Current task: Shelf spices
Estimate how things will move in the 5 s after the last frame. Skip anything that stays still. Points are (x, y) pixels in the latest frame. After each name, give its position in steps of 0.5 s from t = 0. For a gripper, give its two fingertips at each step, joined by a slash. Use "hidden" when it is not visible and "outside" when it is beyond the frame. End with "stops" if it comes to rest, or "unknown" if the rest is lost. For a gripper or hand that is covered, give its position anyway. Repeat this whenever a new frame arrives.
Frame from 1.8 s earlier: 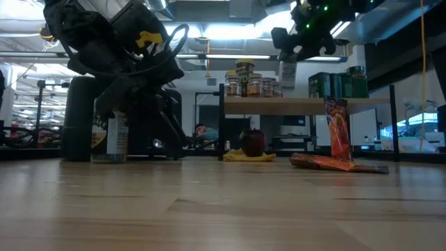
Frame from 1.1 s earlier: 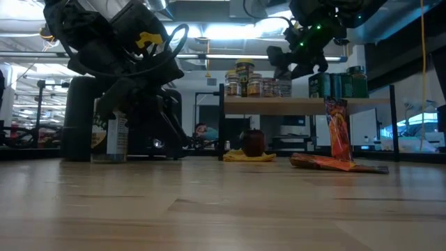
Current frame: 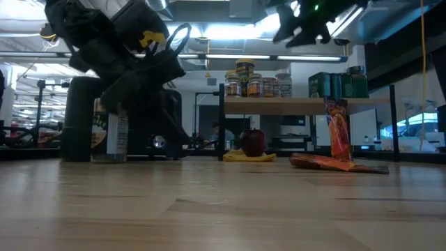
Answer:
furikake seasoning jar: (110, 130) (110, 130) (113, 130) (115, 130) (115, 130) (118, 129) (122, 127) (122, 127) (124, 127) (133, 127) (147, 127)
robot's left gripper: (186, 142)/(181, 143) (165, 87)/(162, 85) (115, 97)/(113, 97) (126, 98)/(124, 95) (122, 82)/(118, 80) (122, 96)/(115, 92) (131, 65)/(123, 55) (84, 94)/(75, 91) (85, 131)/(75, 132) (113, 131)/(106, 131) (133, 128)/(125, 125)
robot's right gripper: (273, 44)/(286, 48) (262, 1)/(270, 13) (253, 1)/(259, 17) (242, 17)/(250, 31) (231, 26)/(240, 40) (231, 26)/(240, 40) (230, 23)/(238, 38) (227, 28)/(235, 44) (191, 78)/(209, 90) (159, 103)/(180, 113) (157, 101)/(179, 114)

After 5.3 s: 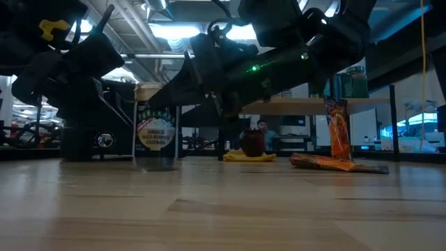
furikake seasoning jar: (156, 127) (157, 127) (160, 117) (188, 67) (259, 8) (294, 28) (302, 56) (301, 73) (300, 82) stops
robot's left gripper: (136, 134)/(128, 133) (137, 133)/(129, 131) (139, 131)/(131, 129) (121, 84)/(112, 78) (120, 75)/(112, 68) stops
robot's right gripper: (153, 103)/(176, 123) (134, 96)/(158, 109) (138, 100)/(155, 107) (163, 38)/(175, 53) outside (279, 16)/(291, 19) (290, 45)/(303, 46) (287, 62)/(297, 65) (287, 73)/(296, 76) (284, 79)/(292, 83) (284, 80)/(293, 85)

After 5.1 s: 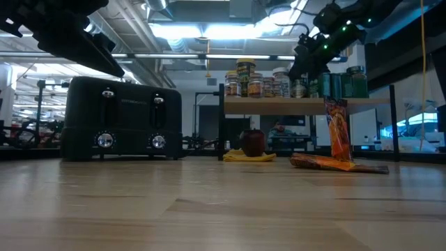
robot's left gripper: (122, 74)/(111, 70) (122, 73)/(111, 69) (123, 72)/(112, 68) (131, 58)/(121, 52) (165, 18)/(161, 11) (166, 22)/(164, 14) (165, 26)/(163, 18) stops
robot's right gripper: (285, 79)/(295, 84) (286, 55)/(294, 61) (275, 13)/(280, 25) outside/(280, 4) (272, 17)/(274, 34) (266, 16)/(270, 32) (266, 16)/(270, 32) (265, 22)/(270, 35) (265, 28)/(268, 36) (267, 32)/(267, 34) (272, 41)/(273, 41)

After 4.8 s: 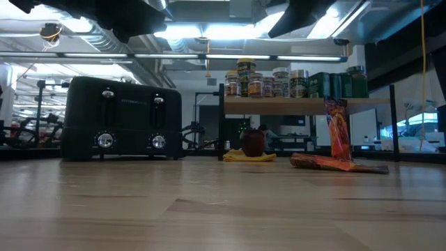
robot's right gripper: (269, 37)/(269, 37) (276, 37)/(276, 37) (279, 41)/(280, 42) (283, 46)/(283, 46) (285, 49)/(285, 49) (282, 57)/(282, 57) (259, 89)/(259, 89) (254, 88)/(255, 88) (250, 83)/(251, 82) (249, 74)/(250, 74) (243, 76)/(243, 75)

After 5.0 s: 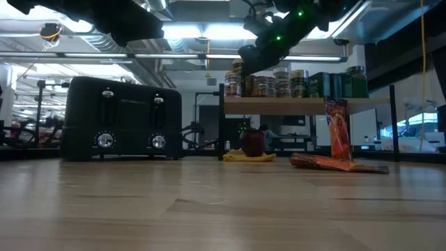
robot's right gripper: (243, 76)/(243, 75) (241, 72)/(241, 72) (242, 59)/(242, 59) (243, 76)/(243, 76) (239, 73)/(240, 73) (226, 60)/(226, 60) (229, 79)/(229, 79) (236, 60)/(237, 60) (249, 41)/(249, 41) (267, 58)/(274, 59) (289, 75)/(297, 75)

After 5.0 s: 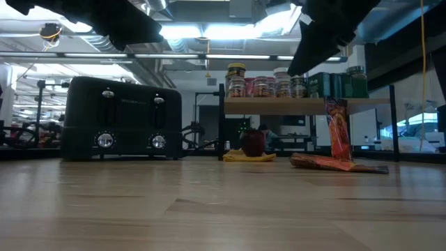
robot's left gripper: (162, 37)/(160, 29) (162, 37)/(160, 29) (161, 38)/(159, 30) (161, 40)/(159, 32) (161, 40)/(159, 32) (161, 41)/(159, 32) (161, 43)/(159, 35) (163, 46)/(161, 39) stops
robot's right gripper: (289, 75)/(297, 75) (331, 85)/(344, 80) (328, 92)/(344, 89) (331, 105)/(345, 102) (320, 103)/(337, 103) (325, 107)/(343, 103) (336, 73)/(349, 66) (342, 74)/(344, 71) (335, 100)/(330, 97) (335, 122)/(330, 119) (335, 96)/(335, 96)

